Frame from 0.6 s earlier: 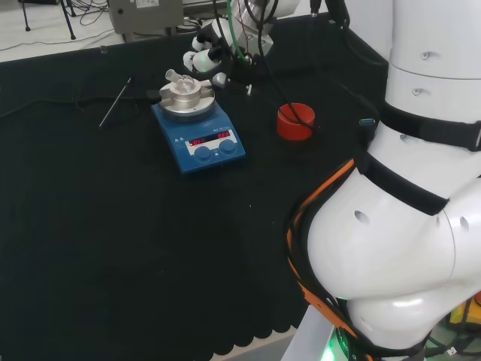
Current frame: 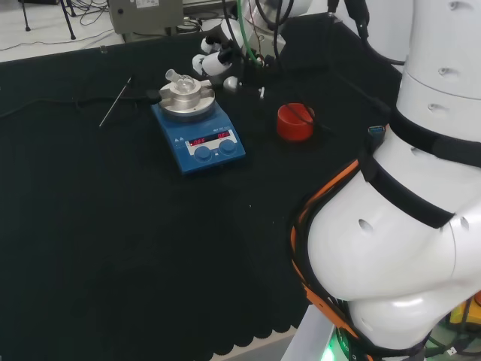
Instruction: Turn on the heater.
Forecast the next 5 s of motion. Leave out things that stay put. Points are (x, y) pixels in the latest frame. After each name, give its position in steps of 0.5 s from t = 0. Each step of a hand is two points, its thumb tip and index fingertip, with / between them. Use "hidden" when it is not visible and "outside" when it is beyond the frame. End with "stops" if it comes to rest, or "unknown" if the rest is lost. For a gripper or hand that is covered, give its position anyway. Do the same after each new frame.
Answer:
five-fingered robot hand: (229, 83)/(198, 66) (241, 92)/(210, 80) (253, 100)/(223, 93) (250, 123)/(224, 121) (247, 138)/(224, 137) (249, 144)/(232, 147) (244, 144)/(231, 154) (241, 146)/(230, 160) (239, 148)/(229, 164) (235, 150)/(226, 166) (232, 150)/(224, 167)

